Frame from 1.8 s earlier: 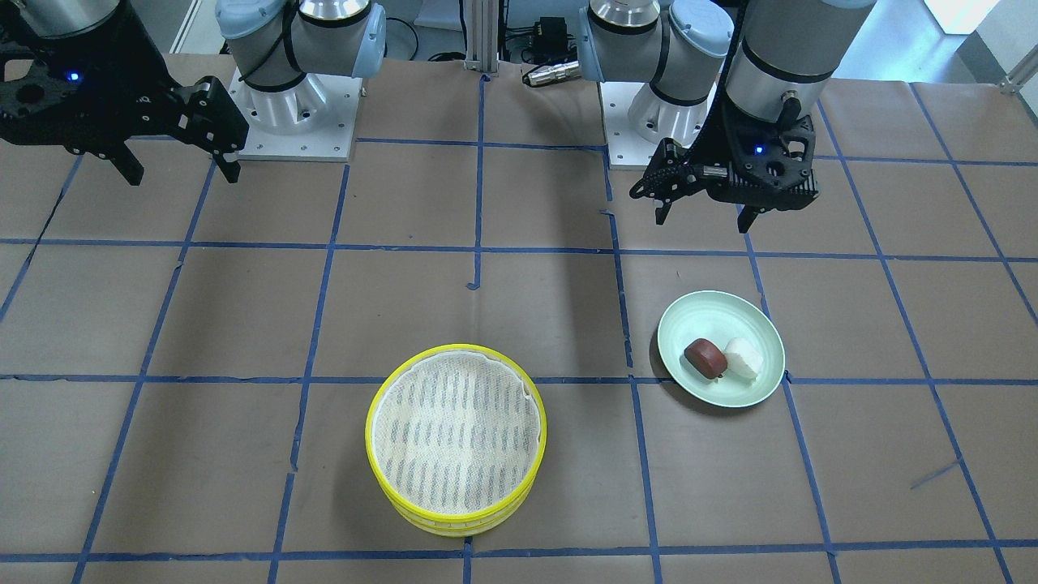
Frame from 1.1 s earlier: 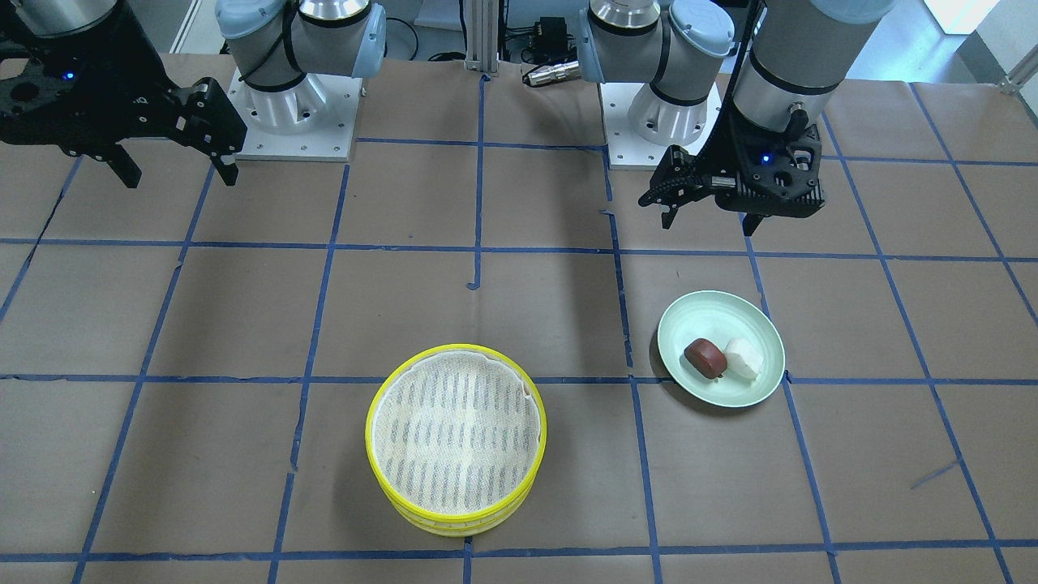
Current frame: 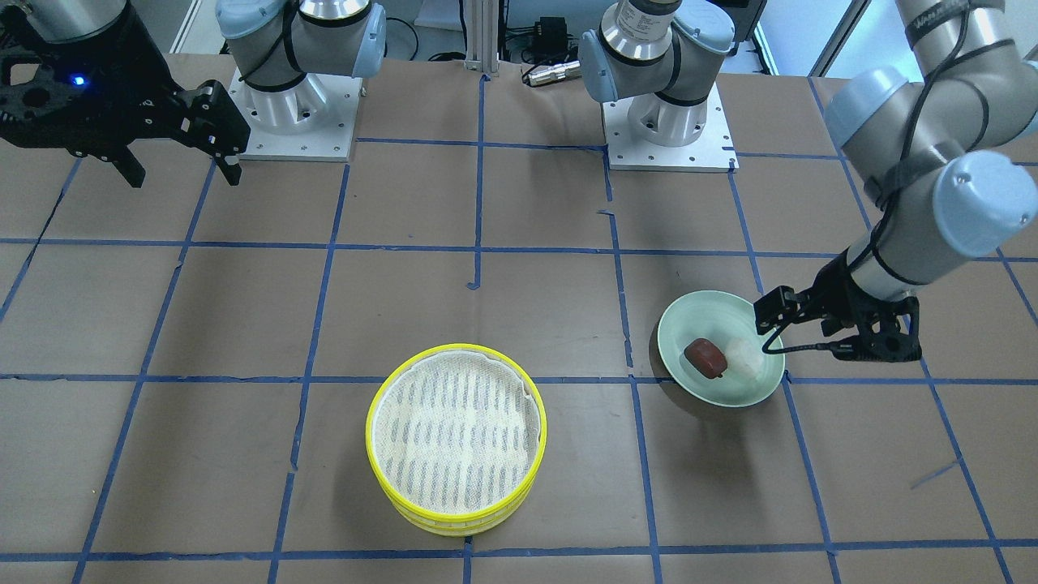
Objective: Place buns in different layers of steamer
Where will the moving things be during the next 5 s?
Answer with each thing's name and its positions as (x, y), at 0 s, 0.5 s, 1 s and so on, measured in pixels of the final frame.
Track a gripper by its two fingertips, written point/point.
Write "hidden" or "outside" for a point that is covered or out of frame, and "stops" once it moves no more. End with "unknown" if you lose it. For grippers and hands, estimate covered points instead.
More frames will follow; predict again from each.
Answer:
white bun: (743, 359) (743, 359) (743, 359) (743, 359) (747, 359) (768, 357) (764, 334) (760, 311) (751, 292) (681, 317) (612, 341)
yellow-rimmed steamer layer: (456, 433) (456, 433) (456, 433) (456, 433) (456, 433) (455, 432) (448, 422) (441, 411) (427, 400) (320, 393) (212, 385)
robot's left gripper: (821, 328)/(760, 327) (796, 358)/(741, 357) (773, 353)/(724, 352) (759, 355)/(729, 354) (752, 361)/(749, 361) (767, 345)/(764, 345) (769, 291)/(767, 291) (759, 281)/(756, 281) (753, 285)/(750, 284) (691, 293)/(688, 292) (610, 330)/(607, 329)
robot's right gripper: (234, 181)/(145, 183) (238, 183)/(150, 185) (261, 217)/(174, 215) (391, 344)/(316, 333) (405, 386)/(334, 375) (398, 405)/(334, 395) (388, 411)/(348, 403) (365, 400)/(359, 399) (343, 380)/(337, 379) (200, 375)/(194, 373) (115, 357)/(109, 355)

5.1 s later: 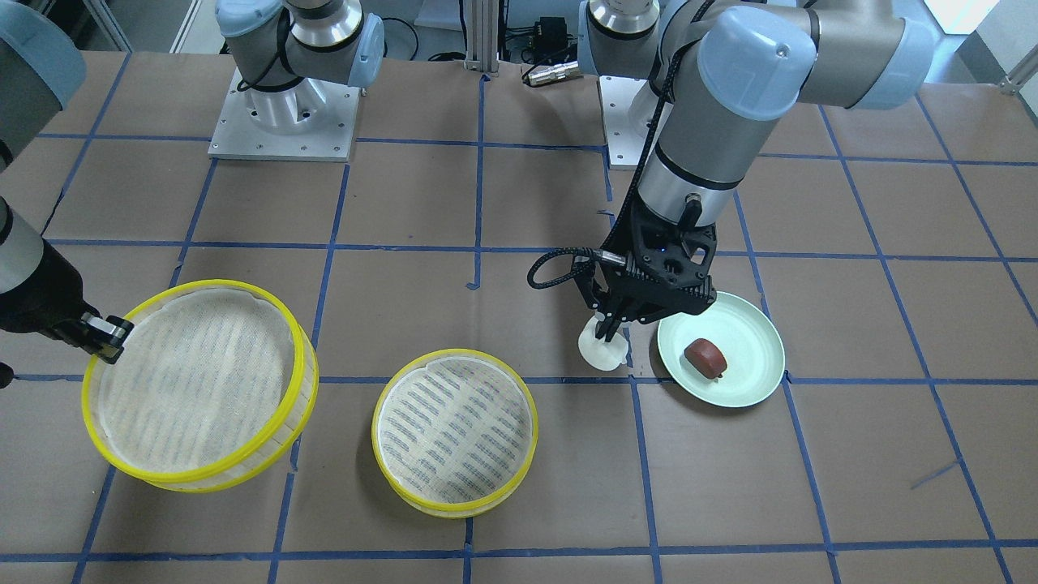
white bun: (603, 344) (562, 367) (520, 390) (489, 408) (488, 409) (487, 410) hidden hidden hidden hidden hidden
yellow-rimmed steamer layer: (200, 384) (200, 384) (200, 384) (215, 387) (275, 399) (335, 410) (389, 411) (442, 409) (449, 411) stops
robot's left gripper: (605, 334)/(602, 333) (549, 347)/(546, 346) (494, 386)/(490, 385) (486, 401)/(465, 393) (510, 400)/(444, 377) (680, 322)/(602, 301) (737, 259)/(661, 241) (734, 256)/(659, 238) (752, 252)/(678, 237) (771, 302)/(702, 288) (753, 355)/(692, 342)
robot's right gripper: (114, 356)/(108, 354) (114, 354)/(107, 352) (114, 354)/(108, 352) (114, 355)/(108, 353) (165, 359)/(158, 356) (253, 369)/(247, 366) (340, 374)/(335, 371) (370, 372)/(365, 370) (373, 381)/(367, 379) stops

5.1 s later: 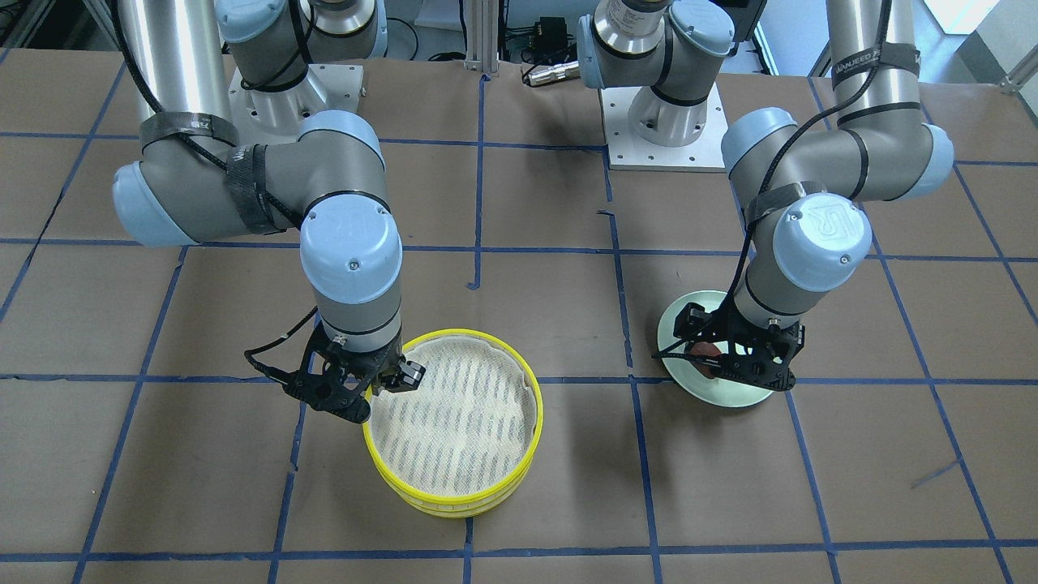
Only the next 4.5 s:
brown bun: (706, 357) (706, 357) hidden hidden hidden (548, 394) (525, 415) (502, 436) (480, 456) (480, 456)
robot's left gripper: (751, 358)/(690, 345) (737, 374)/(682, 361) (722, 364)/(705, 361) (728, 372)/(724, 371) (687, 362)/(682, 362) (546, 399)/(542, 399) (482, 424)/(463, 423) (537, 404)/(467, 392) (703, 353)/(628, 336) (764, 304)/(684, 293)
robot's right gripper: (377, 386)/(371, 384) (383, 382)/(377, 380) (385, 388)/(357, 377) (294, 356)/(221, 332) (255, 212)/(168, 204) (252, 195)/(162, 195) (248, 208)/(157, 208) stops

